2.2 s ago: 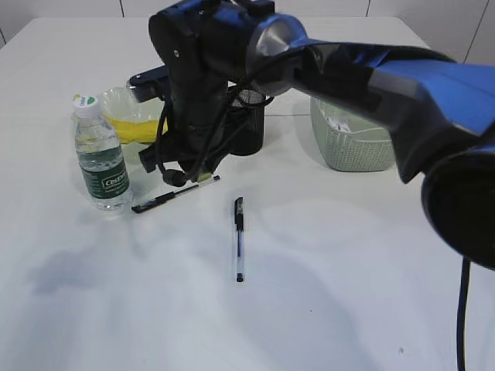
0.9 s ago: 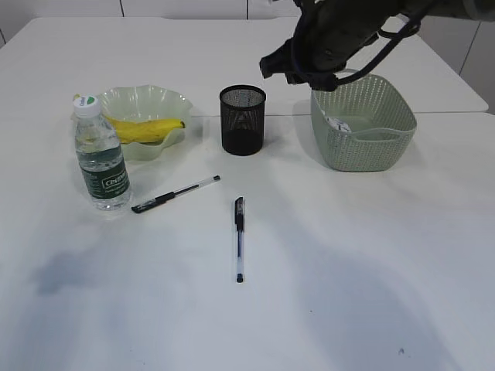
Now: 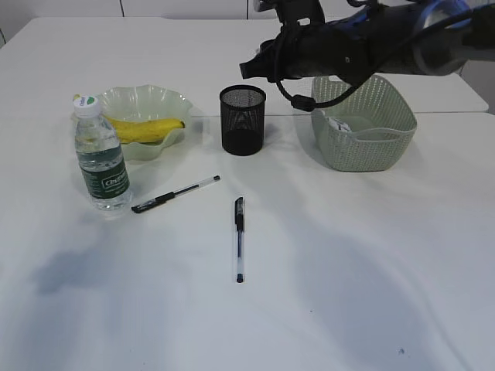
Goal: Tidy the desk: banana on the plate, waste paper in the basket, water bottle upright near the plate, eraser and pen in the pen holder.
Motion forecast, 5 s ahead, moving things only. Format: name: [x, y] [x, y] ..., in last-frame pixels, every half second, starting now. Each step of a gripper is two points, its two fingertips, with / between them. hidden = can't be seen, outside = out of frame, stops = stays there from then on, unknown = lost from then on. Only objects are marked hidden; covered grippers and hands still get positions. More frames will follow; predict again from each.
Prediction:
small yellow eraser: [259, 55] [250, 62] [244, 70] hidden hidden hidden hidden hidden hidden hidden hidden
robot's right gripper: [261, 62]/[273, 58] [250, 68]/[260, 65] [244, 73]/[258, 69] [246, 77]/[266, 70] [279, 68]/[304, 65] [268, 115]/[294, 112] [257, 163]/[283, 162] [233, 179]/[258, 176] [218, 184]/[242, 183] [219, 204]/[243, 204] [225, 207]/[248, 205]

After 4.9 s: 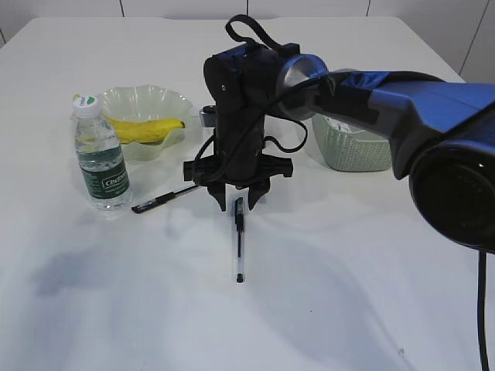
clear pen with black cap: [239, 239] [239, 239] [239, 239] [238, 239] [237, 239] [239, 238] [245, 218] [252, 190] [291, 171] [290, 131] [263, 79]
robot's right gripper: [225, 206]/[248, 204] [226, 214]/[249, 213] [225, 221]/[248, 219] [228, 221]/[242, 221] [239, 216]/[244, 216] [231, 220]/[236, 219] [237, 197]/[241, 196] [235, 164]/[239, 163] [266, 146]/[270, 144] [281, 96]/[285, 95] [244, 32]/[248, 31]

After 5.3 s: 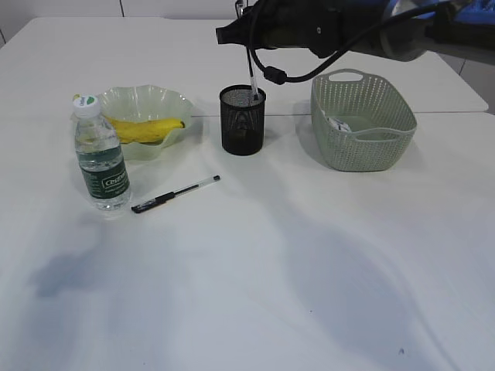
clear pen with black cap: [247, 50] [243, 53] [241, 69] [244, 83] [237, 111] stops
robot's right gripper: [244, 29]/[248, 28] [238, 31]/[241, 31] [240, 46]/[243, 46] [241, 46]/[251, 44] [240, 44]/[251, 43] [242, 41]/[254, 40] [250, 37]/[262, 36] [260, 47]/[273, 46] [275, 95]/[288, 95] [271, 132]/[284, 130] [229, 109]/[240, 101]

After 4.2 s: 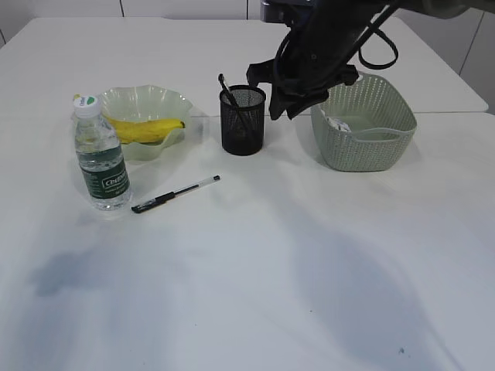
robot's right gripper: [275, 115]/[288, 114] [246, 117]/[258, 111] [225, 109]/[235, 100] [205, 105]/[214, 95] [185, 163]/[187, 150] [162, 148]/[165, 135] [170, 146]/[172, 131] [176, 177]/[178, 163] [168, 188]/[170, 175] [171, 198]/[173, 184] [166, 194]/[172, 169]

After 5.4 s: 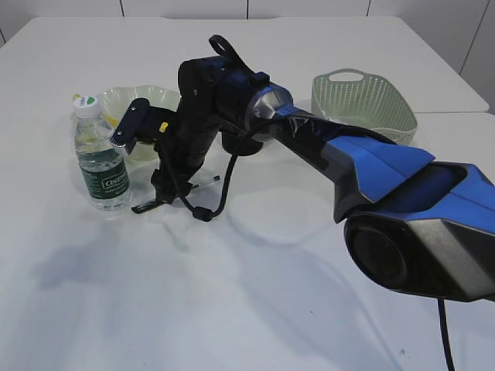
clear pen with black cap: [176, 194] [176, 194] [176, 194] [177, 204] [184, 206] [184, 207] [185, 207] [185, 203] [186, 197] [187, 173] [198, 163]
robot's right gripper: [163, 197]/[172, 173] [167, 199]/[176, 175] [167, 210]/[177, 187] [170, 215]/[177, 197] [176, 207]/[178, 202] [177, 206]/[178, 203] [177, 206]/[178, 203] [176, 201]/[177, 199] [175, 194]/[176, 192] [178, 169]/[180, 167] [176, 148]/[178, 146]

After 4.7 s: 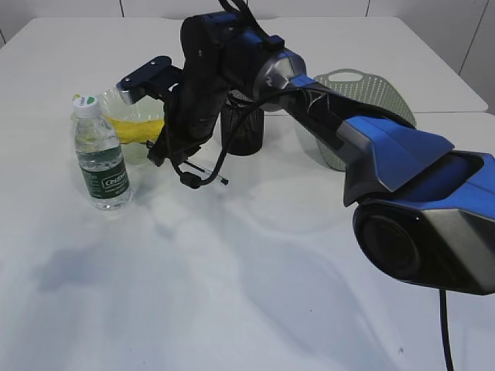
clear pen with black cap: [187, 163] [207, 163] [244, 173] [316, 167] [330, 152] [310, 123] [281, 63] [263, 47] [255, 45] [250, 43] [247, 54]
robot's right gripper: [177, 159]/[179, 157] [186, 147]/[188, 145] [226, 164]/[228, 162] [299, 167]/[301, 165] [318, 148]/[321, 147] [298, 117]/[300, 116] [275, 60]/[277, 58] [255, 35]/[258, 34] [253, 39]/[255, 38] [246, 27]/[248, 26] [243, 41]/[246, 41]

